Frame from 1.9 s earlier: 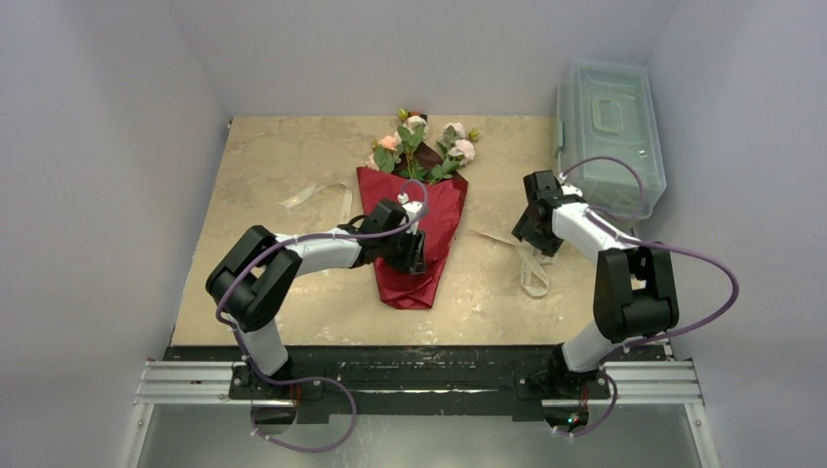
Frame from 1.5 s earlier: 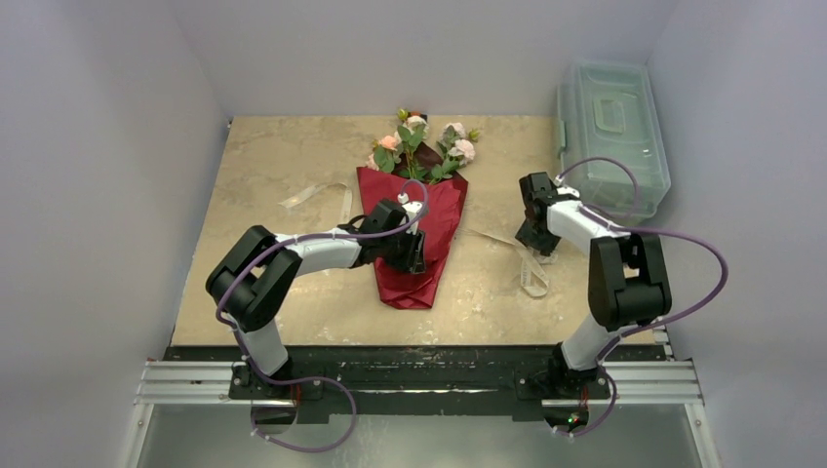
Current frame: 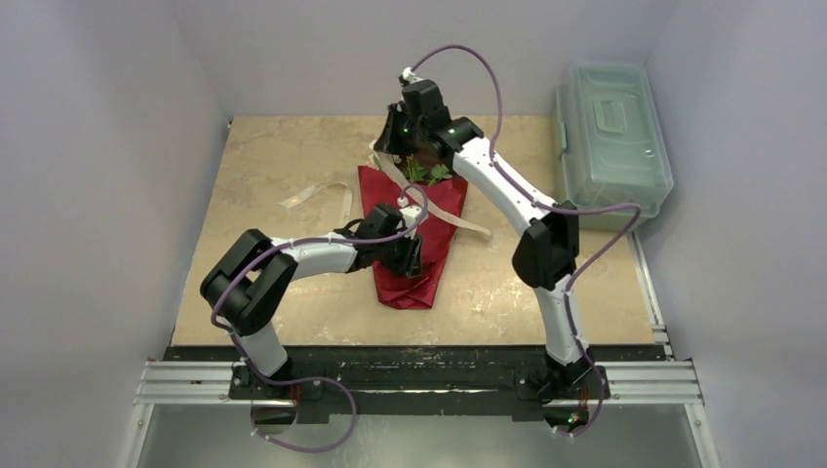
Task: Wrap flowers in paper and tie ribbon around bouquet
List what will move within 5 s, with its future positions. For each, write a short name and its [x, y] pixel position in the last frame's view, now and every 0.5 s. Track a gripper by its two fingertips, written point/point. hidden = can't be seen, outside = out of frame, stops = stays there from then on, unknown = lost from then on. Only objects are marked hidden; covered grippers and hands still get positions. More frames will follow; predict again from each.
cream ribbon: [392, 203] [384, 216] [384, 224] [384, 227] [384, 229] [384, 229] [384, 229] [383, 229] [383, 229] [374, 229] [371, 229]
robot's left gripper: [413, 269]/[421, 272] [413, 269]/[421, 273] [412, 270]/[420, 274] [404, 245]/[424, 255] [344, 178]/[370, 176] [341, 166]/[357, 163] [339, 171]/[348, 169] [352, 176]/[354, 175] [335, 176]/[335, 176] [265, 217]/[288, 201] [293, 188]/[316, 170]
robot's right gripper: [376, 145]/[376, 145] [345, 174]/[351, 175] [361, 189]/[377, 191] [391, 181]/[408, 184] [400, 211]/[417, 212] [405, 221]/[423, 222] [408, 225]/[425, 226] stops

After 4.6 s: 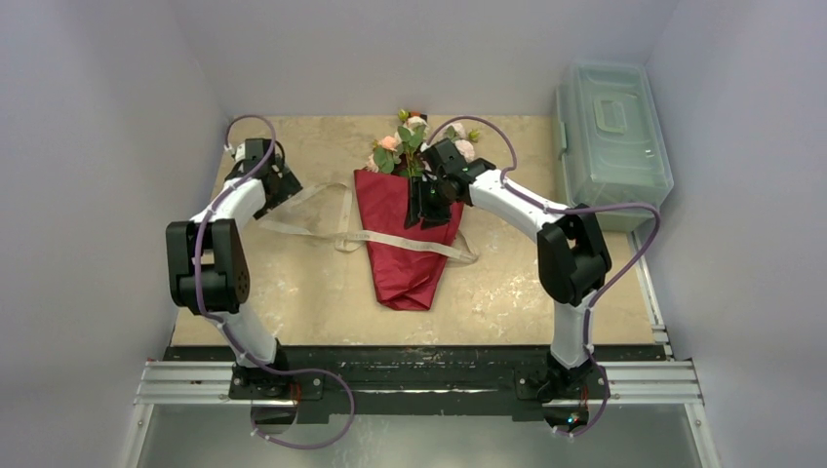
cream ribbon: [371, 229] [371, 229] [371, 229] [371, 228] [369, 227] [370, 228] [377, 228] [386, 232] [395, 235] [399, 236] [399, 241]
robot's left gripper: [267, 210]/[292, 193] [304, 190]/[328, 172] [327, 185]/[334, 178] [336, 177]/[336, 177] [353, 156]/[353, 156] [365, 155]/[365, 155] [398, 168]/[398, 168] [422, 200]/[422, 200] [433, 238]/[433, 238] [431, 234]/[431, 234] [418, 223]/[442, 240]
robot's right gripper: [405, 225]/[421, 226] [409, 229]/[425, 231] [414, 237]/[430, 239] [431, 238]/[457, 238] [439, 252]/[464, 250] [451, 256]/[451, 256] [449, 234]/[449, 234] [442, 211]/[442, 211] [439, 204]/[439, 204] [436, 202]/[436, 202] [443, 224]/[443, 224]

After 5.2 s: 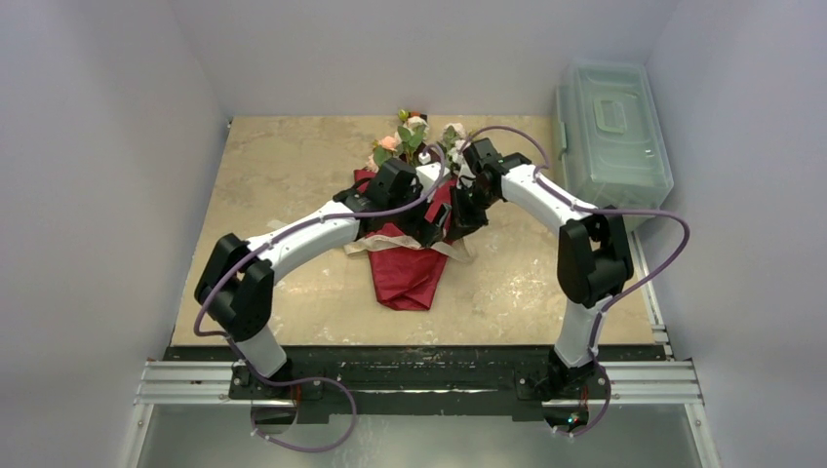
cream ribbon: [399, 243] [399, 242] [399, 242] [399, 239] [401, 236] [402, 233] [405, 223] [408, 222] [417, 222] stops
robot's left gripper: [417, 216]/[442, 235] [408, 210]/[436, 225] [353, 204]/[389, 209] [323, 220]/[360, 214] [313, 246]/[338, 229] [333, 244]/[350, 226] [348, 228]/[348, 228] stops
robot's right gripper: [448, 239]/[448, 239] [442, 235]/[453, 235] [433, 230]/[447, 231] [447, 224]/[447, 224] [474, 201]/[474, 201] [468, 205]/[468, 205] [515, 189]/[515, 189] [519, 176]/[546, 186] [489, 209]/[512, 231] [484, 200]/[500, 224] [480, 221]/[483, 225]

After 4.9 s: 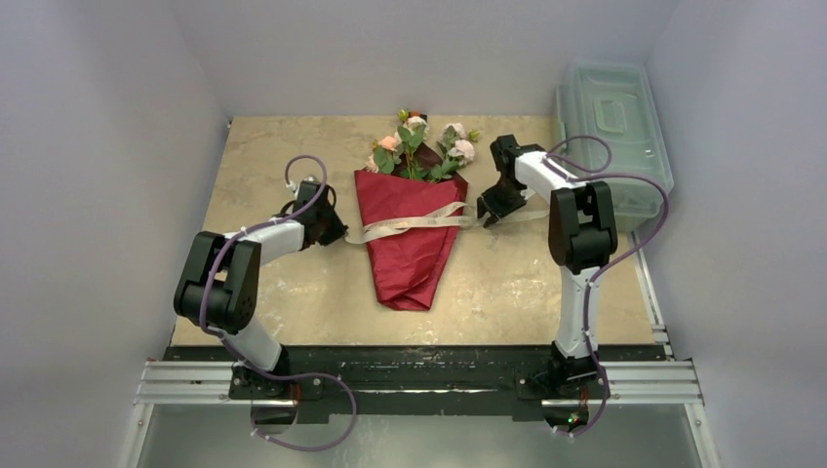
robot's left gripper: [345, 233]/[345, 233] [342, 233]/[342, 233] [335, 233]/[335, 233] [335, 235]/[335, 235] [328, 239]/[339, 232] [323, 232]/[338, 221] [334, 230]/[348, 218] [357, 242]/[366, 224] [370, 250]/[376, 232] [380, 252]/[384, 237] [381, 249]/[383, 238]
robot's right gripper: [479, 218]/[484, 226] [486, 213]/[486, 213] [537, 165]/[537, 165] [517, 174]/[535, 193] [472, 209]/[487, 228] [477, 203]/[488, 221] [482, 203]/[491, 224] [482, 203]/[486, 213] [484, 205]/[484, 205] stops

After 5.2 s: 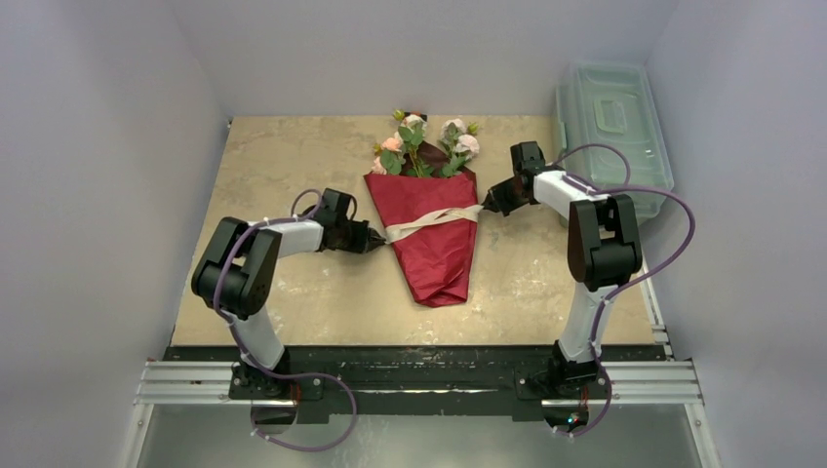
flower bouquet in red paper: [425, 208] [426, 208] [420, 203] [409, 200] [407, 209] [404, 214] [406, 217] stops
cream ribbon: [426, 220] [423, 217] [412, 215] [401, 219] [401, 231] [398, 235] [400, 238] stops
robot's left gripper: [382, 241]/[382, 241] [358, 217]/[358, 217] [311, 217]/[311, 217] [262, 221]/[262, 221] [254, 235]/[254, 235] [241, 247]/[241, 247] [241, 249]/[241, 249] [239, 245]/[253, 223] [255, 229]/[276, 209] [286, 219]/[312, 210] [294, 227]/[319, 221]
robot's right gripper: [485, 205]/[485, 205] [491, 202]/[491, 202] [496, 208]/[496, 208] [511, 224]/[511, 224] [525, 234]/[525, 234] [526, 234]/[526, 234] [529, 237]/[529, 237] [524, 237]/[542, 258] [498, 223]/[521, 232] [465, 221]/[491, 211] [465, 252]/[483, 233]

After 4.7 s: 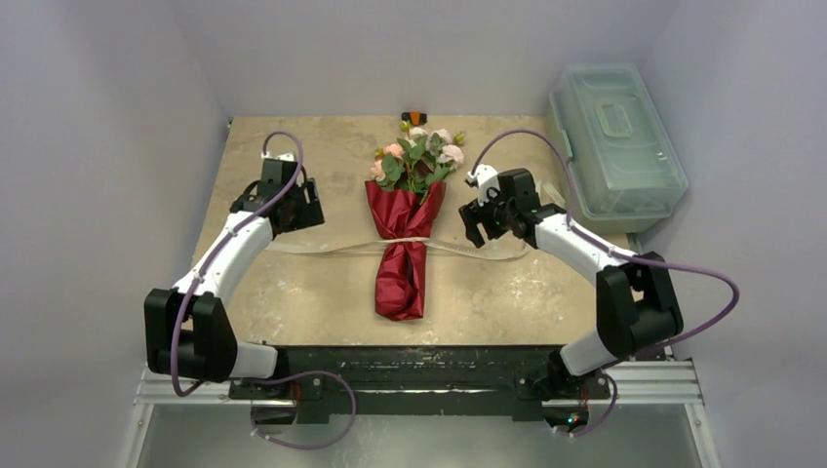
robot's left gripper: [292, 226]/[318, 219] [297, 228]/[322, 222] [299, 225]/[323, 220] [300, 219]/[324, 214] [303, 216]/[326, 210] [306, 220]/[327, 215] [306, 231]/[327, 226] [305, 255]/[328, 246] [290, 268]/[313, 251] stops
robot's right gripper: [466, 235]/[488, 220] [469, 255]/[484, 238] [478, 255]/[482, 250] [474, 243]/[474, 243] [437, 227]/[437, 227] [388, 206]/[388, 206] [378, 217]/[378, 217] [367, 211]/[375, 206] [374, 218]/[387, 207] [403, 238]/[410, 223] [397, 244]/[403, 232]

